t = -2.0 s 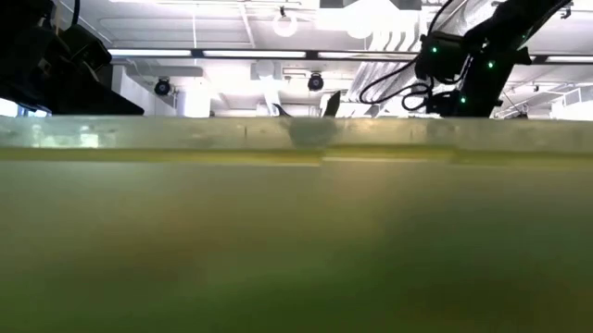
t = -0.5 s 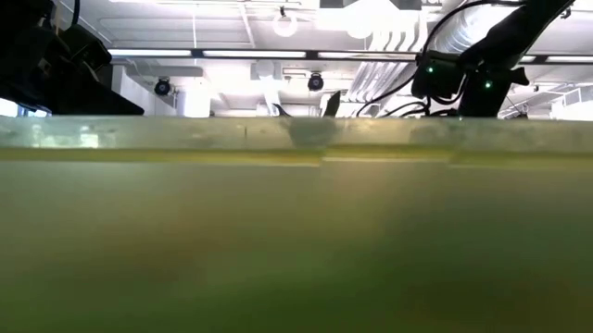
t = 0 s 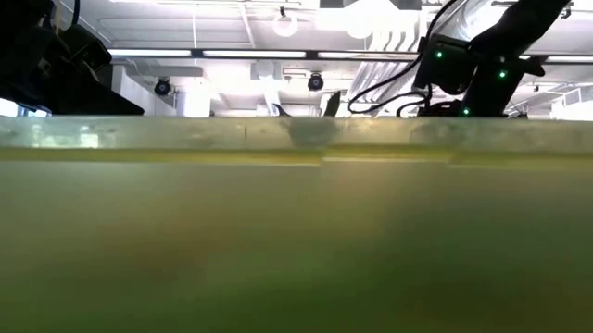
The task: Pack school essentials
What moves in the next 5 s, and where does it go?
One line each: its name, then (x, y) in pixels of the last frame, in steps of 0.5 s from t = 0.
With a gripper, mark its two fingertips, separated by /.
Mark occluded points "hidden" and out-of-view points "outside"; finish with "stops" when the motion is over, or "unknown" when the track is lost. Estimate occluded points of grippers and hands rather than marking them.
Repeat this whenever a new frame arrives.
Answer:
crayon box: hidden hidden (400, 135) (377, 102) (346, 72) (348, 63) (350, 54) (339, 100) (339, 139) (344, 169) (348, 178)
robot's right gripper: (434, 190)/(442, 190) (425, 162)/(432, 162) (405, 127)/(412, 127) (382, 95)/(388, 93) (347, 56)/(353, 55) (350, 24)/(349, 20) (367, 28)/(363, 23) (349, 89)/(347, 73) (359, 139)/(350, 105) (346, 82)/(345, 66) (316, 40)/(349, 46)

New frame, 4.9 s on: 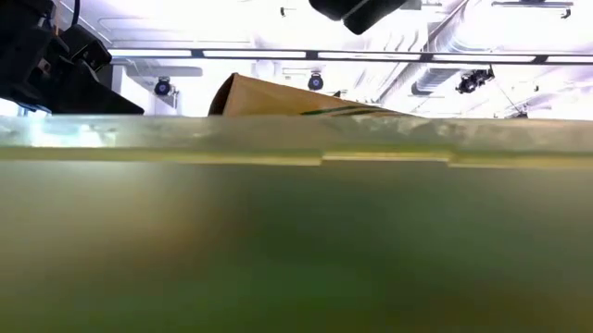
robot's right gripper: (320, 16)/(349, 31) (308, 111)/(342, 92) (275, 142)/(298, 118) (240, 172)/(251, 154) (271, 178)/(273, 167) (281, 164)/(280, 153) (307, 134)/(311, 129) (321, 172)/(322, 169) (314, 205)/(315, 202) (314, 220)/(315, 216) (314, 228)/(316, 226)

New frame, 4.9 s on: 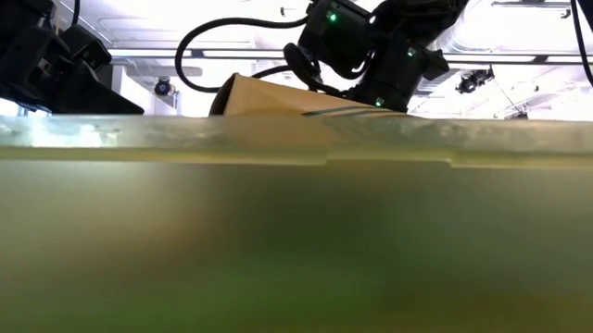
crayon box: (350, 178) (348, 180) (349, 183) (350, 186) (350, 188) (349, 190) (347, 191) (346, 192) (341, 192) (330, 192) (329, 192)
translucent yellow pencil case: (312, 227) (312, 230) (318, 232) (324, 233) (330, 232) (336, 225) (341, 217) (343, 209) (337, 203) (326, 198) (325, 197)
robot's right gripper: (314, 228)/(316, 225) (314, 227)/(316, 224) (316, 226)/(317, 225) (318, 214)/(319, 213) (320, 194)/(320, 193) (322, 185)/(323, 183) (324, 159)/(325, 158) (323, 136)/(324, 135) (318, 114)/(319, 113) (316, 104)/(316, 103) (315, 103)/(315, 102)

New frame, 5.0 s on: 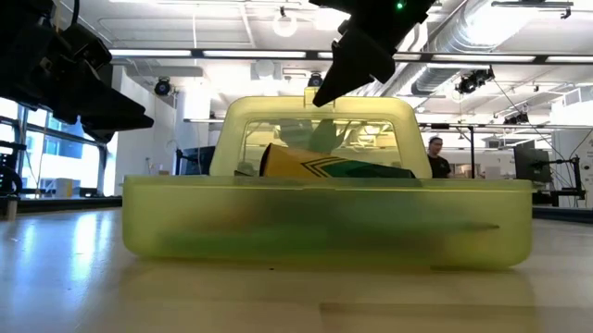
crayon box: (329, 192) (329, 192) (329, 192) (322, 192) (316, 192) (309, 191) (306, 191) stops
translucent yellow pencil case: (325, 197) (325, 197) (325, 197) (317, 193) (308, 190) (300, 186) (296, 185) stops
robot's left gripper: (149, 108)/(141, 98) (150, 106)/(141, 96) (156, 95)/(149, 84) (167, 88)/(166, 78) (181, 97)/(178, 84) (195, 100)/(192, 85) (227, 120)/(231, 111) (247, 133)/(247, 119) (257, 145)/(251, 129) (261, 136)/(252, 120) (260, 139)/(250, 123)
robot's right gripper: (315, 103)/(315, 102) (315, 103)/(315, 102) (315, 103)/(315, 102) (308, 97)/(309, 96) (303, 92)/(304, 91) (303, 92)/(304, 91) (300, 89)/(301, 88) (299, 88)/(299, 87) (296, 86)/(296, 84) (297, 87)/(297, 85) (292, 85)/(295, 80)

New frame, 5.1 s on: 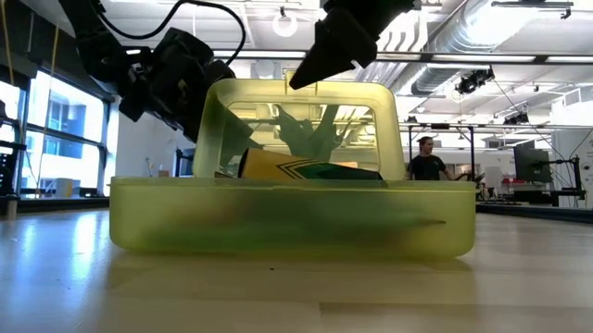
translucent yellow pencil case: (294, 183) (294, 183) (294, 183) (294, 183) (294, 183) (294, 181) (294, 170) (293, 158) (291, 157) (277, 168) (278, 174)
robot's left gripper: (260, 139)/(250, 123) (259, 139)/(250, 123) (259, 140)/(249, 124) (259, 139)/(250, 124) (260, 138)/(250, 124) (260, 138)/(250, 124) (260, 136)/(249, 121) (255, 126)/(238, 106) (247, 119)/(225, 94) (218, 141)/(191, 114) (217, 149)/(191, 125)
robot's right gripper: (291, 85)/(295, 79) (284, 53)/(290, 52) outside/(324, 4) outside/(381, 27) (426, 57)/(393, 117) (390, 207)/(376, 214) (346, 189)/(351, 197) (338, 184)/(346, 192) (336, 183)/(347, 193) (318, 179)/(335, 190) (336, 181)/(348, 195)

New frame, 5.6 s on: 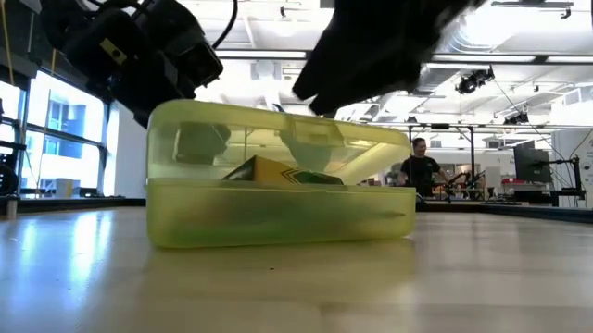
crayon box: (290, 192) (290, 194) (290, 197) (293, 199) (297, 200) (301, 202) stops
translucent yellow pencil case: (279, 180) (279, 191) (280, 200) (283, 202) (291, 202) (298, 203) stops
robot's left gripper: (220, 132)/(195, 108) (217, 143)/(197, 123) (199, 134)/(169, 115) (183, 138)/(154, 124) (191, 152)/(172, 146) (202, 157)/(188, 155) (209, 142)/(193, 138) (219, 27)/(203, 12) (177, 32)/(163, 15) (149, 78)/(135, 62) (140, 86)/(125, 70)
robot's right gripper: (298, 95)/(313, 110) (317, 153)/(327, 159) (317, 172)/(329, 175) (314, 173)/(333, 178) (311, 170)/(333, 178) (307, 165)/(333, 177) (307, 151)/(329, 162) (309, 39)/(318, 54) outside/(368, 6) (408, 44)/(409, 56) (431, 70)/(430, 82)

